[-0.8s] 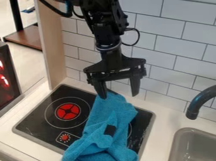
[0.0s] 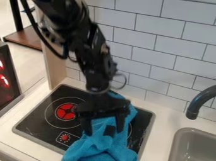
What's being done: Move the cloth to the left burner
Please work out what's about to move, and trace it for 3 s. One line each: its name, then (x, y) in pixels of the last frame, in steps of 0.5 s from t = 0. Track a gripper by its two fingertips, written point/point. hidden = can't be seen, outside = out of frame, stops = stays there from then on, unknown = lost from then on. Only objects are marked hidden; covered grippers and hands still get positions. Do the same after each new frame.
blue cloth: (105, 132) (104, 130) (102, 127) (90, 119) (67, 111) (56, 113) (55, 115)
black robot gripper: (89, 135)/(119, 132) (90, 130)/(118, 128) (91, 126)/(118, 123) (77, 116)/(102, 113) (52, 109)/(77, 103) (41, 111)/(66, 104) (42, 112)/(66, 104)

